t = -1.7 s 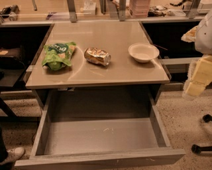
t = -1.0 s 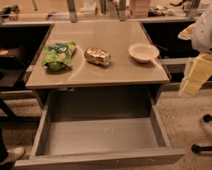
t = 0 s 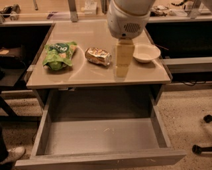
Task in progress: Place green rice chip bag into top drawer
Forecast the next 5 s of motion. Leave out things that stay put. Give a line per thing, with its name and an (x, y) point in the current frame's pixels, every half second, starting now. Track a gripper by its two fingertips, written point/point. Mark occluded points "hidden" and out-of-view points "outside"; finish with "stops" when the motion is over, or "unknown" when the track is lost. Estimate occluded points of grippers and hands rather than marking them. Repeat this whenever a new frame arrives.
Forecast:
robot gripper: (120, 80)/(108, 25) (114, 78)/(104, 23) (99, 67)/(89, 19) (82, 53)/(74, 12) (70, 41)/(67, 7) (65, 47)/(65, 14) (60, 55)/(62, 23) (59, 58)/(61, 26) (57, 63)/(60, 33) (54, 71)/(58, 41) (53, 72)/(58, 45)

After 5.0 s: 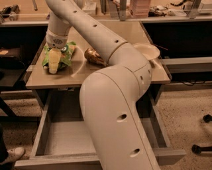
green rice chip bag: (59, 56) (58, 56) (58, 55) (54, 52) (52, 48) (51, 43) (57, 40) (68, 43) (74, 51) (76, 55) (82, 61)
robot gripper: (53, 72)/(58, 45) (52, 71)/(55, 57) (52, 70)/(54, 62) (50, 65)/(52, 58) (50, 61)/(51, 54) (50, 55)/(51, 49) (56, 52)/(57, 46) (66, 55)/(67, 48) (72, 62)/(72, 55) (73, 65)/(74, 58) (74, 73)/(75, 66)

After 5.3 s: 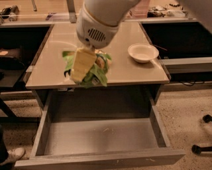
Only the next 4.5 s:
green rice chip bag: (88, 68) (94, 93) (94, 103) (94, 112) (95, 121) (92, 121) (90, 122) (91, 122) (91, 122) (94, 123)
robot gripper: (76, 81)/(77, 73) (75, 107)/(77, 99) (77, 117)/(79, 109) (79, 127)/(81, 119) (83, 133)/(85, 126) (82, 132)/(84, 126) (81, 131)/(83, 125) (82, 131)/(84, 125) (82, 131)/(84, 125) (82, 129)/(86, 115)

